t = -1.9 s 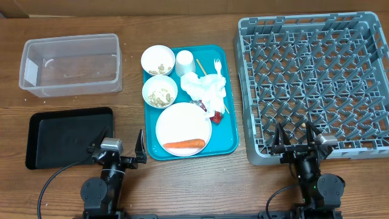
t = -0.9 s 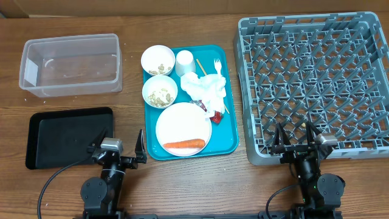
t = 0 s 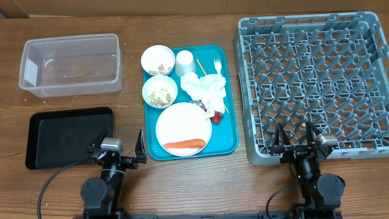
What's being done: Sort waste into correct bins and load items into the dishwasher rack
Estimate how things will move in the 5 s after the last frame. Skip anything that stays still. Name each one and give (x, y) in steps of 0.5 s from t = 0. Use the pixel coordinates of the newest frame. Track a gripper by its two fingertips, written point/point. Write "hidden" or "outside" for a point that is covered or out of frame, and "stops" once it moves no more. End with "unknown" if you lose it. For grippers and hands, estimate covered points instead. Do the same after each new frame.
orange carrot: (185, 144) (185, 144) (185, 144) (185, 144) (185, 144) (185, 144) (185, 144) (185, 144) (185, 141) (184, 135) (158, 127)
robot's left gripper: (109, 127)/(141, 131) (130, 129)/(154, 136) (134, 131)/(158, 140) (143, 122)/(170, 124) (156, 124)/(184, 134) (170, 126)/(188, 145) (179, 129)/(193, 150) (177, 124)/(191, 147) (178, 130)/(190, 150) (184, 129)/(191, 138) (186, 132)/(187, 134)

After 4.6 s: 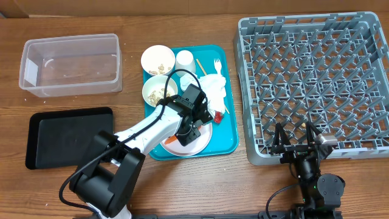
orange carrot: (184, 134) (151, 126) (118, 118) (84, 109) (71, 139) (63, 149) (65, 151) (65, 157) (64, 154) stops
robot's left gripper: (184, 129)/(190, 138) (184, 132)/(186, 134) (170, 105)/(174, 106) (82, 106)/(86, 103) (71, 150)/(72, 145) (61, 152)/(61, 147) (65, 147)/(67, 123) (76, 130)/(85, 107) (129, 90)/(154, 82) (161, 86)/(182, 89) (163, 90)/(178, 92)

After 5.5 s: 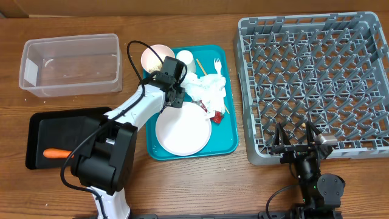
white bowl: hidden hidden hidden (131, 93) (110, 106) (90, 118) (74, 125) (66, 126) (89, 112) (136, 87) (151, 89)
robot's left gripper: (165, 95)/(177, 97) (169, 90)/(173, 91) (169, 88)/(169, 88) (150, 89)/(150, 89) (112, 91)/(112, 91) (91, 111)/(91, 111) (71, 119)/(71, 119) (59, 119)/(59, 119) (75, 112)/(75, 112) (161, 84)/(162, 84) (175, 85)/(177, 86)

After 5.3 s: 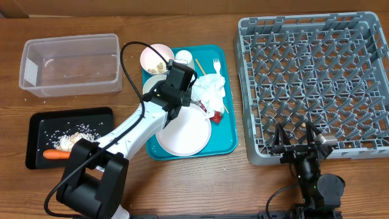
pale pink bowl: (157, 60) hidden hidden hidden hidden hidden (107, 56) (66, 83) (77, 107) (79, 123) (78, 123)
robot's left gripper: (172, 86)/(180, 87) (143, 45)/(161, 47) (157, 65)/(170, 69) (164, 67)/(176, 73) (167, 67)/(171, 69) (167, 52)/(167, 52) (134, 44)/(134, 44) (80, 65)/(81, 64) (84, 95)/(84, 94) (85, 118)/(85, 118) (68, 115)/(68, 115)

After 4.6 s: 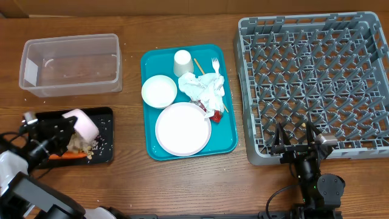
pale pink bowl: (79, 126) (78, 122) (85, 113) (99, 100) (128, 63) (154, 54) (159, 60) stops
robot's left gripper: (78, 118)/(78, 118) (68, 114)/(68, 114) (68, 114)/(68, 114) (95, 111)/(95, 111) (148, 56)/(150, 57) (163, 54)/(166, 55) (152, 62)/(177, 67) (176, 92)/(203, 101) (121, 111)/(151, 97) (196, 98)/(219, 82) (201, 104)/(219, 87)

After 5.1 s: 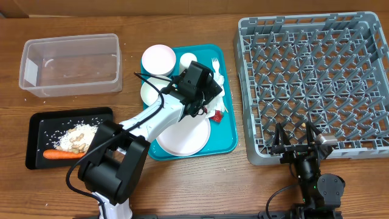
crumpled white napkin: (204, 91) (205, 91) (206, 86) (176, 74) (96, 73) (76, 73) stops
robot's left gripper: (200, 103)/(217, 86) (205, 96)/(210, 92) (209, 92)/(209, 92) (164, 56)/(164, 56) (64, 72)/(77, 46) (121, 64)/(139, 44) (210, 104)/(233, 93) (207, 98)/(231, 99) (211, 102)/(234, 108) (212, 108)/(230, 112) (216, 113)/(230, 117)

